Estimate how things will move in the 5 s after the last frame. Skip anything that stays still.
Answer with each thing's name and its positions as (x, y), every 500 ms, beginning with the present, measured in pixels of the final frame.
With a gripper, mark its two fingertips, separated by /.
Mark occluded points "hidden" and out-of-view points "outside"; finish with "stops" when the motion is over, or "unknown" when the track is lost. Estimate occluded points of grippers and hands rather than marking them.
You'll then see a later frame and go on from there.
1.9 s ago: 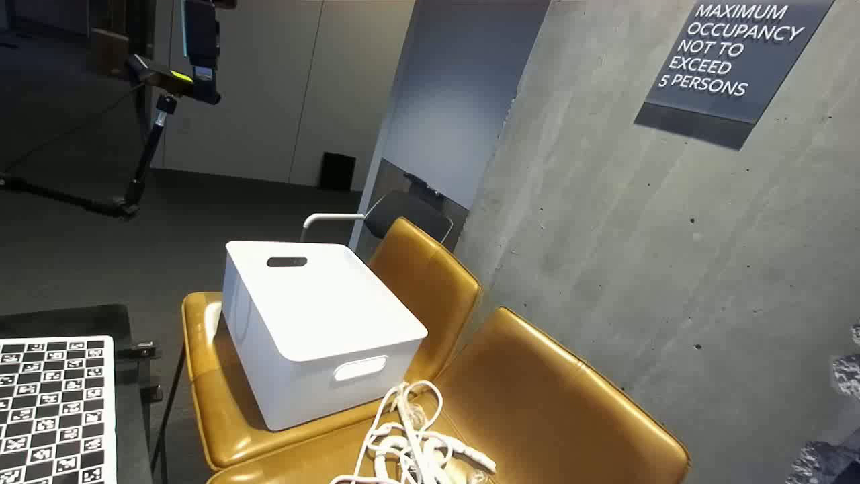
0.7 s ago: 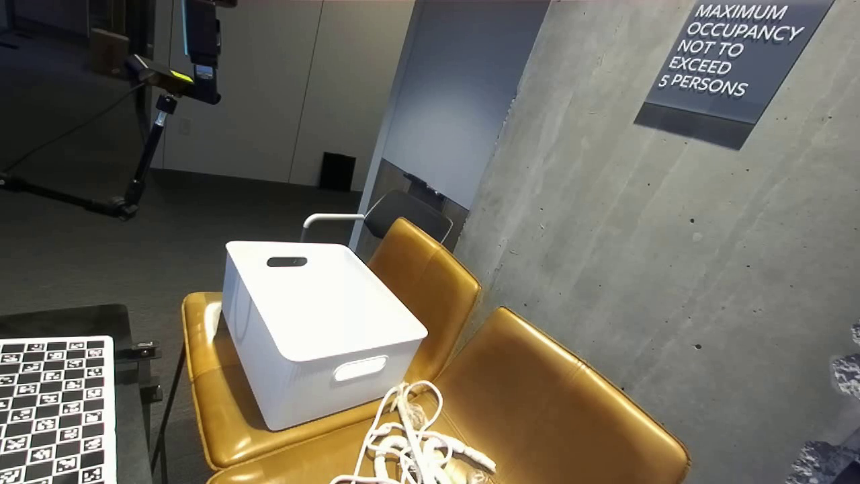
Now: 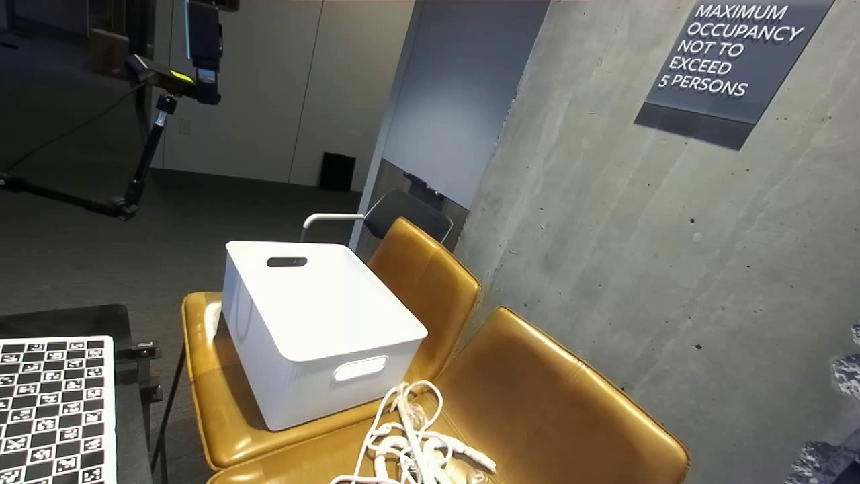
gripper: (209, 102)/(210, 99) (286, 166)/(271, 155) (385, 261)/(341, 233) (452, 335)/(388, 302) (470, 442)/(404, 400) outside outside outside outside outside outside

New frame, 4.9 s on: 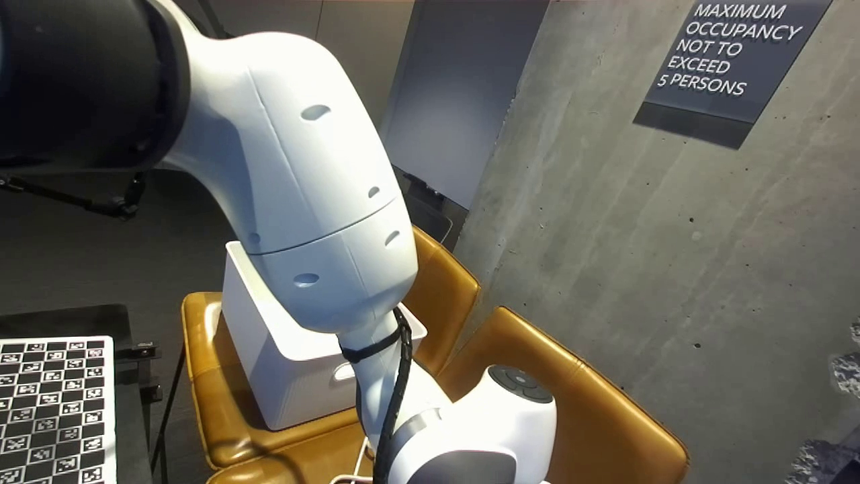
thick white braided rope: hidden hidden hidden hidden hidden (436, 399) (408, 399) (400, 412) (433, 312) (439, 148) (399, 145)
gripper: outside outside outside outside (500, 440)/(494, 438) (477, 352)/(471, 351) (449, 366)/(442, 364) (446, 386)/(441, 384) (472, 259)/(467, 259) (479, 69)/(474, 71) (429, 59)/(425, 60)

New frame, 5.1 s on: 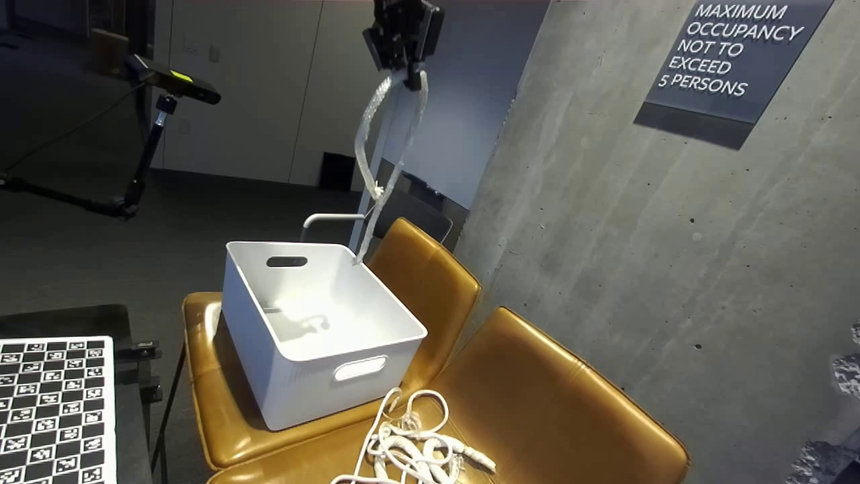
thick white braided rope: (386, 155) (343, 268) (329, 308) (320, 336) stops
gripper: (418, 89)/(414, 90) (384, 151)/(372, 149) (414, 225)/(377, 213) (482, 374)/(423, 336) (494, 473)/(435, 427) outside/(432, 468) outside outside outside outside outside

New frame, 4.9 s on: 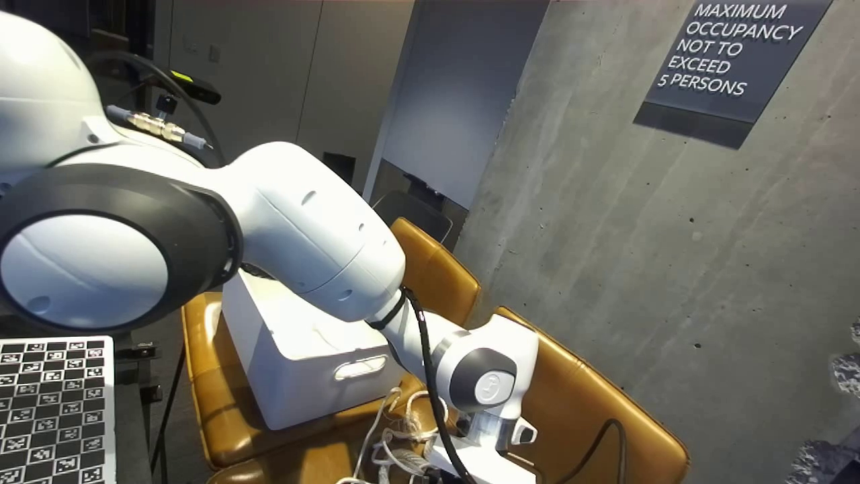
thick white rope with taped ends: (435, 458) (433, 460) (440, 428) (443, 349) (442, 258) (349, 179) (277, 132) (320, 192) (322, 286) (311, 336) (312, 336)
gripper: outside outside (487, 405)/(483, 404) (515, 272)/(510, 272) (503, 126)/(498, 126) outside outside (377, 80)/(373, 80) (379, 120)/(364, 121) (405, 170)/(360, 168) (436, 286)/(373, 269)

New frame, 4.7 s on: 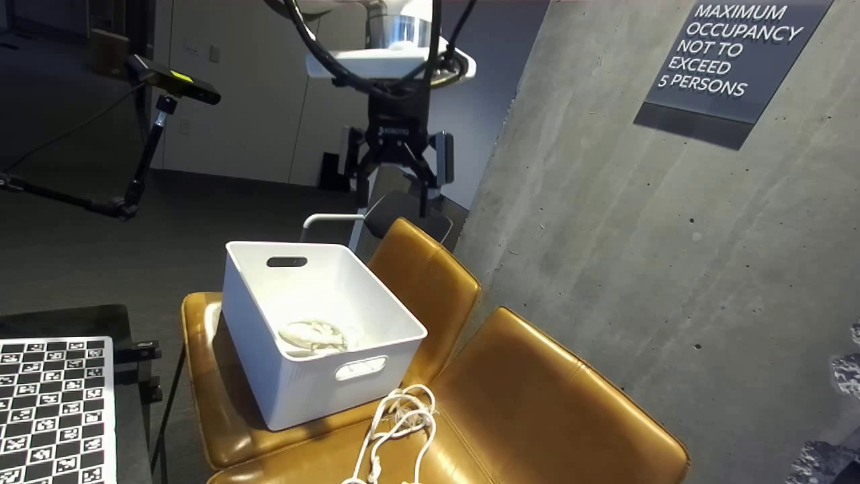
short frayed white cord: (372, 483) (372, 483) (372, 483) (372, 483) hidden hidden hidden hidden hidden (454, 284) (414, 235)
gripper: (424, 216)/(366, 208) (433, 351)/(368, 325) (406, 458)/(346, 419) outside outside outside outside outside (427, 429)/(425, 429) (477, 259)/(476, 259) (433, 123)/(432, 124)

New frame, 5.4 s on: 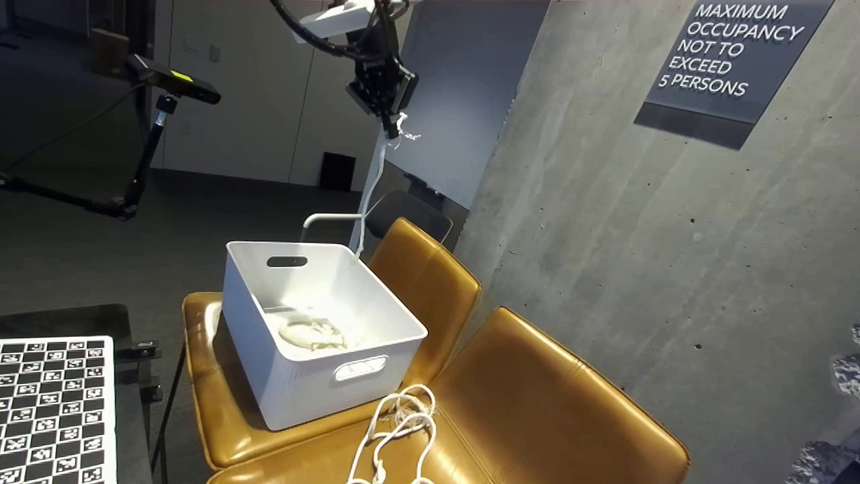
short frayed white cord: (374, 186) (356, 248) (338, 311) (331, 336) stops
gripper: (395, 137)/(394, 137) (373, 185)/(353, 182) (415, 248)/(372, 235) (447, 374)/(397, 340) (430, 438)/(385, 401) (425, 444)/(384, 414) (420, 420)/(381, 396) (409, 443)/(372, 417) (398, 452)/(371, 432) (392, 448)/(387, 444) (411, 437)/(410, 436)

